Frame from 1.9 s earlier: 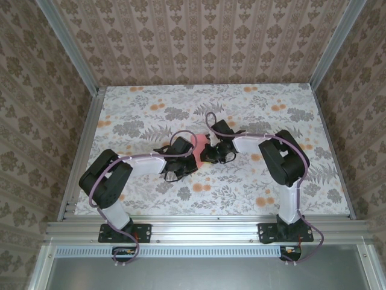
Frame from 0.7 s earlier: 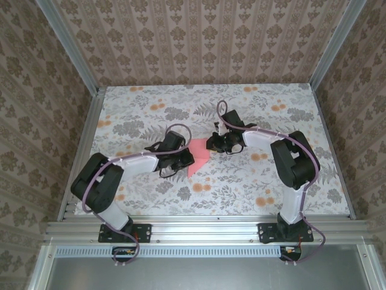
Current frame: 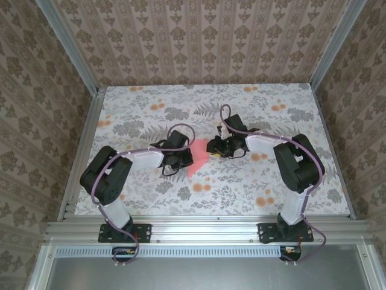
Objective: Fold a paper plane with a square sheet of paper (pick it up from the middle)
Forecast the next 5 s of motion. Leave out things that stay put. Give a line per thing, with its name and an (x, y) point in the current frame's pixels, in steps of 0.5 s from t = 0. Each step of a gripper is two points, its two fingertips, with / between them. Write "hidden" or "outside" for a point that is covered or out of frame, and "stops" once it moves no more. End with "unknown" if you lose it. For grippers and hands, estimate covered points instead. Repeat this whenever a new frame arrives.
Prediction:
pink paper sheet: (198, 154) (198, 154) (197, 154) (197, 154) (206, 154) (217, 155) (224, 155) stops
robot's left gripper: (189, 162)/(190, 162) (189, 162)/(190, 162) (189, 162)/(190, 162) (189, 162)/(190, 161) (190, 157)/(196, 156) (208, 159)/(216, 161) (213, 167)/(220, 170) (215, 166)/(221, 170) (217, 167)/(219, 168) (216, 164)/(217, 165) (217, 165)/(217, 165)
robot's right gripper: (207, 151)/(212, 153) (204, 159)/(209, 162) (202, 157)/(205, 159) (200, 158)/(203, 160) (207, 161)/(207, 161) (224, 160)/(224, 160) (227, 160)/(228, 160) (228, 159)/(228, 159) (225, 155)/(229, 160) (227, 149)/(233, 155) (224, 153)/(227, 156)

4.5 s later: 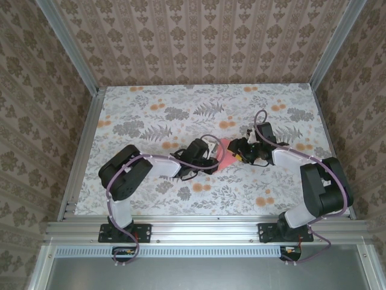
robot's left gripper: (216, 164)/(217, 165) (217, 165)/(217, 165) (217, 164)/(217, 164) (215, 163)/(219, 162) (210, 159)/(213, 158) (213, 158)/(216, 157) (218, 158)/(219, 157) (217, 162)/(218, 161) (217, 163)/(219, 163) stops
robot's right gripper: (227, 149)/(233, 155) (224, 153)/(227, 156) (222, 154)/(225, 156) (221, 155)/(225, 158) stops

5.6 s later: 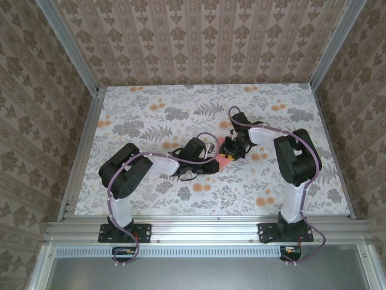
robot's left gripper: (216, 169)/(219, 169) (217, 169)/(219, 169) (217, 170)/(220, 170) (216, 171)/(219, 171) (213, 176)/(214, 176) (216, 164)/(217, 164) (217, 163)/(217, 163) stops
robot's right gripper: (222, 156)/(227, 159) (222, 157)/(227, 159) (222, 157)/(227, 159) (222, 156)/(227, 159) (222, 157)/(227, 159) (222, 156)/(227, 159) (222, 156)/(228, 159) (222, 156)/(228, 159) (221, 154)/(227, 157) (224, 151)/(226, 152) (221, 158)/(221, 158)

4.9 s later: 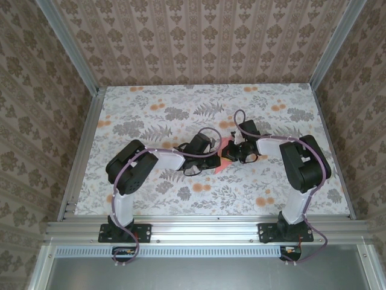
robot's left gripper: (219, 164)/(219, 164) (219, 164)/(219, 164) (219, 164)/(219, 164) (212, 166)/(214, 166) (214, 163)/(217, 162) (212, 160)/(216, 159) (216, 159)/(221, 159) (221, 157)/(226, 158) stops
robot's right gripper: (221, 157)/(221, 157) (221, 156)/(221, 156) (224, 149)/(225, 149) (228, 149)/(228, 149) (224, 152)/(226, 153) (230, 145)/(235, 147) (234, 150)/(239, 152) (235, 152)/(238, 154) (232, 155)/(235, 157) (229, 154)/(233, 156) (228, 149)/(231, 151)

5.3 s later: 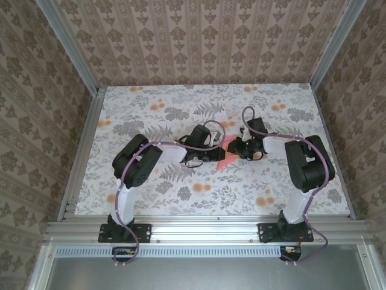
robot's right gripper: (228, 151)/(231, 153) (230, 150)/(233, 152) (229, 150)/(234, 152) (229, 149)/(234, 152) (228, 149)/(234, 152) (229, 150)/(235, 152) (231, 151)/(235, 152) (232, 151)/(235, 152) (232, 151)/(235, 152) (229, 148)/(235, 151) (232, 140)/(240, 143)

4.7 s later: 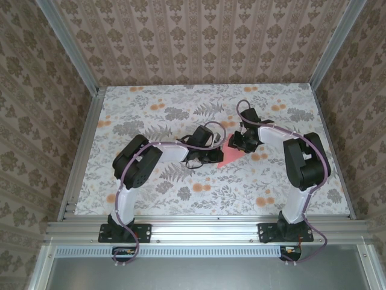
robot's left gripper: (222, 159)/(223, 159) (223, 160)/(223, 160) (223, 160)/(223, 160) (223, 159)/(225, 159) (228, 151)/(229, 151) (229, 153)/(229, 153) (229, 156)/(229, 156) stops
robot's right gripper: (231, 146)/(239, 149) (233, 143)/(240, 145) (239, 144)/(243, 146) (240, 145)/(243, 146) (240, 145)/(243, 146) (240, 145)/(243, 146) (240, 144)/(243, 145) (237, 142)/(237, 142) (233, 151)/(233, 151) (236, 149)/(236, 149) (242, 142)/(242, 143)

